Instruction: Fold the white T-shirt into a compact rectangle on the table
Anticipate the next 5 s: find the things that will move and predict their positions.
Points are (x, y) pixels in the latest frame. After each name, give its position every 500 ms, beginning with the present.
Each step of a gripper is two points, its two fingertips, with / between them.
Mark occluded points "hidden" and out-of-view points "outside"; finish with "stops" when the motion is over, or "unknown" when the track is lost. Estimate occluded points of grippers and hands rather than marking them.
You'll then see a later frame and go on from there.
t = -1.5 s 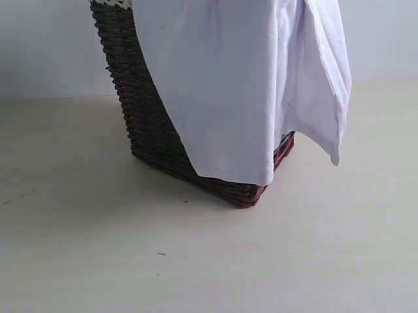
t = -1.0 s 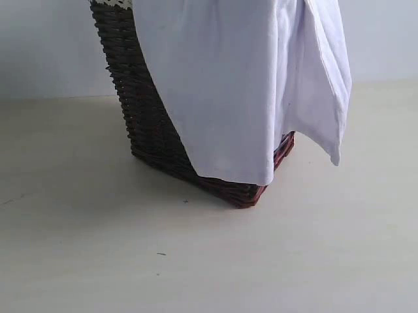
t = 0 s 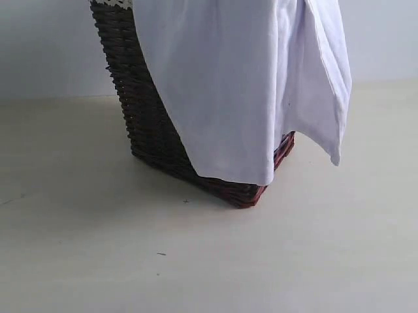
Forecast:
white T-shirt with red lettering: (245, 75) (245, 75) (245, 75) (245, 75) (245, 75) (245, 75) (245, 75) (244, 74) (250, 68) (300, 53) (349, 38)
dark brown wicker basket: (208, 88) (208, 88) (208, 88) (208, 88) (208, 88) (208, 88) (208, 88) (208, 88) (211, 89) (219, 96) (226, 104)
robot's right gripper: outside outside (350, 61)/(350, 61) outside outside (412, 34)/(413, 34) (310, 155)/(330, 128) (249, 118)/(275, 101) (279, 86)/(280, 86) outside outside

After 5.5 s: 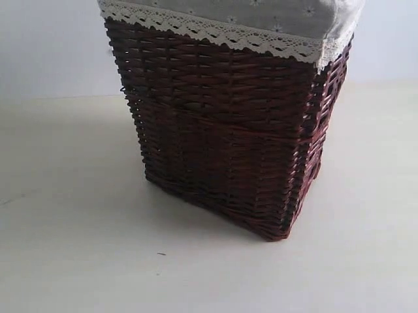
white T-shirt with red lettering: hidden (358, 117) (374, 140) (331, 179) (299, 213) (281, 240) (295, 238) (329, 215) (304, 192) (266, 220) (228, 247)
dark brown wicker basket: (229, 108) (229, 108) (229, 108) (229, 97) (233, 89) (240, 87) stops
robot's right gripper: outside outside outside (270, 69)/(271, 68) (277, 36)/(278, 35) (233, 214)/(233, 211) (352, 294)/(351, 289) outside outside (155, 92)/(158, 87) (81, 94)/(106, 64)

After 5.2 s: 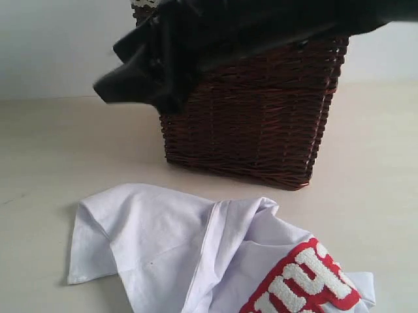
white T-shirt with red lettering: (212, 258) (212, 258) (212, 258) (212, 258) (212, 258) (212, 257) (207, 251) (199, 236) stops
robot's right gripper: (99, 95)/(118, 58) outside/(325, 272) (303, 260)/(303, 259) (310, 278)/(319, 226) (325, 301)/(326, 300) outside/(359, 280) (312, 271)/(313, 269) (275, 204)/(289, 187) (277, 165)/(303, 138) (334, 280)/(322, 231) (311, 263)/(310, 238)

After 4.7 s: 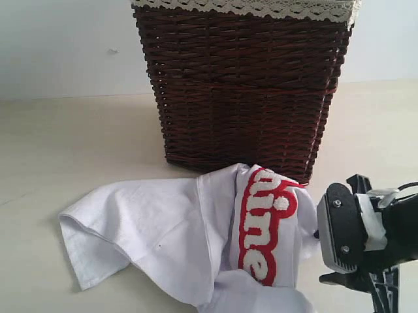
white T-shirt with red lettering: (198, 238) (198, 238) (198, 238) (198, 238) (199, 238) (214, 243) (248, 247) (282, 251) (286, 249) stops
robot's right gripper: (323, 282)/(318, 237) (308, 242)/(308, 240) (306, 235)/(306, 235) (314, 258)/(312, 225) (301, 222)/(301, 222) (355, 305)/(355, 305) outside (382, 193)/(386, 153) (335, 198)/(352, 166) (305, 267)/(303, 227) (304, 272)/(305, 266)

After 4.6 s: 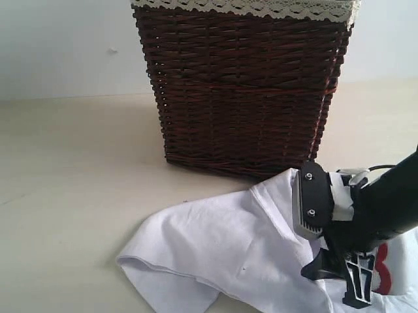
white T-shirt with red lettering: (286, 249) (285, 248) (284, 247) (284, 240) (284, 241) (284, 241) (284, 241) (284, 241) (284, 241) (284, 241) (282, 248)
robot's right gripper: (305, 274)/(304, 235) (304, 274)/(305, 272) (251, 205)/(251, 205) (202, 135)/(202, 135) (164, 174)/(176, 151) outside/(219, 270) outside/(171, 298) outside outside/(173, 309) outside/(195, 302) outside/(198, 312)

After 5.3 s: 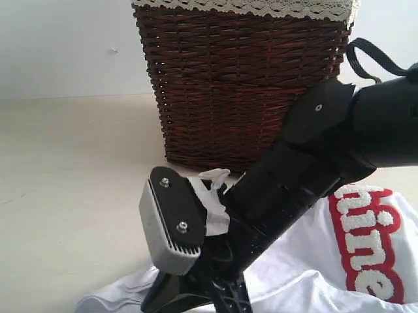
white T-shirt with red lettering: (278, 261) (282, 265) (284, 266) (284, 265) (265, 263) (234, 261) (226, 258) stops
robot's right gripper: outside outside (164, 279)/(162, 228) (174, 302)/(176, 271) (166, 263)/(166, 260) (133, 253)/(134, 250) (141, 188)/(164, 158) (297, 175)/(323, 155) (367, 211)/(397, 203) (330, 180)/(357, 188) (358, 198)/(386, 213)

